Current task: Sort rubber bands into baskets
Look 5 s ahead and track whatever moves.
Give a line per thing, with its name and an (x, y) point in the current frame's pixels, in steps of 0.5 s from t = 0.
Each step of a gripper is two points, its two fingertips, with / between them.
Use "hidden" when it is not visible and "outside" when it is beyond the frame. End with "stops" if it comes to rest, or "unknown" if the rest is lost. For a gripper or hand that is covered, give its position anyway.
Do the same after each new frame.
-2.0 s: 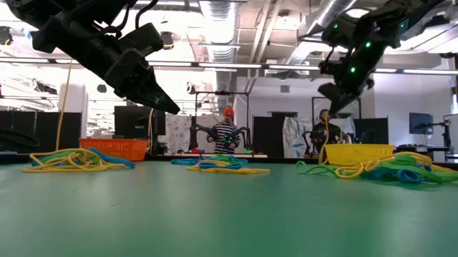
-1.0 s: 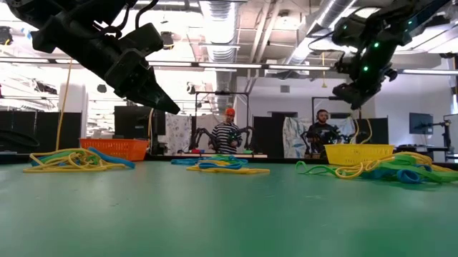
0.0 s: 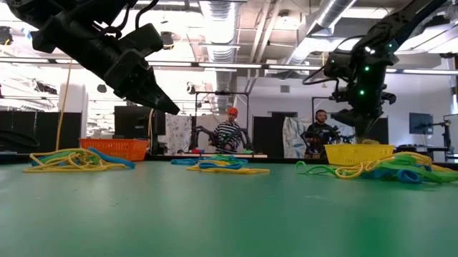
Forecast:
yellow rubber band: (208, 166) (208, 166) (208, 166) (208, 166) (208, 166) (208, 166) (208, 166) (208, 166) (208, 166) (211, 161) (218, 148)
robot's left gripper: (177, 113)/(178, 113) (177, 114)/(178, 113) (177, 113)/(178, 113) (178, 112)/(180, 111) (189, 103)/(191, 100) (193, 137)/(195, 136) (202, 157)/(206, 160) (200, 166)/(203, 168) (203, 168)/(203, 168) (220, 154)/(220, 154) (235, 129)/(235, 129)
robot's right gripper: (361, 136)/(363, 135) (355, 135)/(362, 131) (327, 125)/(333, 124) (291, 76)/(293, 79) (293, 34)/(290, 39) (291, 54)/(287, 56) (292, 51)/(288, 53) (292, 50)/(288, 53) (291, 46)/(287, 49) (295, 55)/(291, 59) (283, 93)/(281, 93)

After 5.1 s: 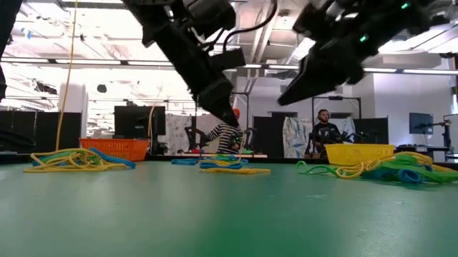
yellow rubber band: (219, 146) (233, 123) (231, 111) (229, 111) (238, 120) (263, 139) (304, 130) (346, 120) (351, 135) (359, 143) hidden
robot's left gripper: (237, 124)/(237, 124) (237, 84)/(237, 84) (235, 70)/(235, 70) (236, 69)/(236, 69) (226, 78)/(226, 78) (209, 87)/(211, 89) (212, 87)/(213, 89) (202, 119)/(202, 120) (200, 122)/(199, 123) (198, 124)/(197, 125) (197, 125)/(195, 127)
robot's right gripper: (278, 104)/(277, 103) (254, 123)/(258, 122) (238, 112)/(243, 113) (237, 109)/(240, 110) (243, 117)/(243, 117) (264, 110)/(264, 109) (308, 92)/(308, 92) (341, 92)/(342, 92) (348, 122)/(348, 122) (351, 140)/(354, 139) (343, 125)/(352, 124)

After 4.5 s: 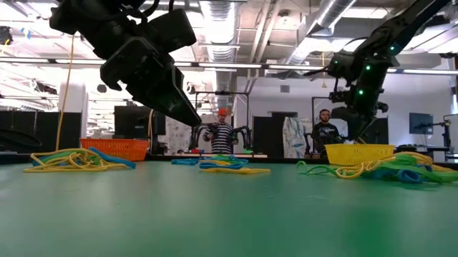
blue rubber band: (220, 166) (220, 166) (220, 166) (220, 166) (220, 166) (220, 166) (219, 166) (218, 166) (216, 166) (218, 160) (253, 133)
robot's left gripper: (198, 124)/(197, 125) (197, 125)/(195, 127) (201, 127)/(201, 130) (203, 130)/(204, 132) (213, 124)/(213, 124) (210, 127)/(210, 128) (210, 129)/(210, 130) (208, 135)/(209, 136) stops
robot's right gripper: (351, 140)/(354, 139) (343, 125)/(352, 124) (315, 111)/(320, 115) (294, 79)/(294, 87) (297, 83)/(294, 91) (247, 121)/(248, 124) (240, 156)/(242, 155) (230, 167)/(233, 165) (229, 171)/(230, 170) (229, 167)/(229, 167) (249, 126)/(249, 126)

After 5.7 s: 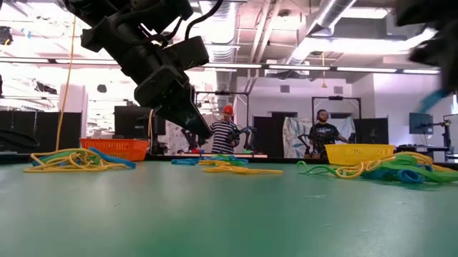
blue rubber band: (112, 158) (112, 158) (112, 158) (112, 158) (112, 158) (112, 158) (112, 158) (114, 158) (121, 151) (157, 105) (184, 77)
robot's left gripper: (209, 134)/(209, 136) (212, 131)/(212, 133) (215, 128)/(215, 130) (213, 130)/(213, 132) (203, 136)/(202, 140) (163, 139)/(162, 142) (127, 150)/(125, 154) (115, 163)/(112, 168) (123, 159)/(123, 159) (172, 93)/(172, 93) (200, 57)/(200, 57)
robot's right gripper: (450, 92)/(448, 93) outside outside outside outside (431, 78)/(421, 84) (349, 87)/(346, 87) (333, 134)/(329, 127) (329, 131)/(325, 125) (279, 97)/(280, 95) (225, 80)/(231, 82)

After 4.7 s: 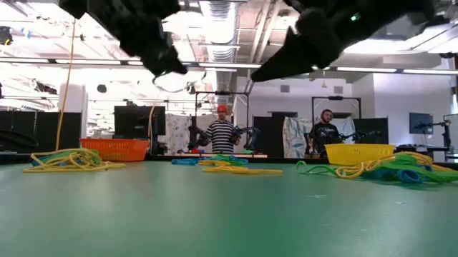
blue rubber band: (179, 79) (187, 76) (196, 73) (242, 84) (298, 99) (343, 110) hidden hidden hidden hidden hidden
robot's left gripper: (190, 67)/(190, 67) (203, 63)/(203, 63) (208, 61)/(208, 61) (208, 73)/(206, 70) (213, 87)/(206, 77) (209, 94)/(204, 86) (210, 94)/(205, 87) (210, 94)/(206, 88) (210, 94)/(206, 88) (201, 105)/(196, 100) (183, 120)/(181, 122)
robot's right gripper: (251, 80)/(255, 80) (212, 75)/(217, 79) (212, 72)/(213, 74) (220, 89)/(220, 89) (263, 97)/(263, 97) (395, 82)/(395, 82) outside outside outside outside (401, 63)/(394, 68)

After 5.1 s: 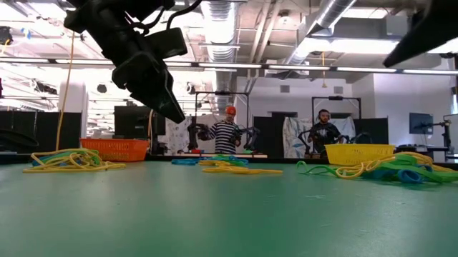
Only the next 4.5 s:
robot's left gripper: (183, 120)/(181, 122) (180, 117)/(181, 122) (201, 106)/(200, 106) (157, 136)/(158, 138) (110, 136)/(111, 139) (89, 147)/(92, 148) (90, 150)/(93, 151) (92, 152)/(93, 152) (95, 155)/(96, 156) (110, 145)/(110, 145)
robot's right gripper: (387, 60)/(382, 64) (356, 64)/(359, 64) (355, 95)/(355, 96) (335, 92)/(336, 95) (328, 89)/(329, 92) stops

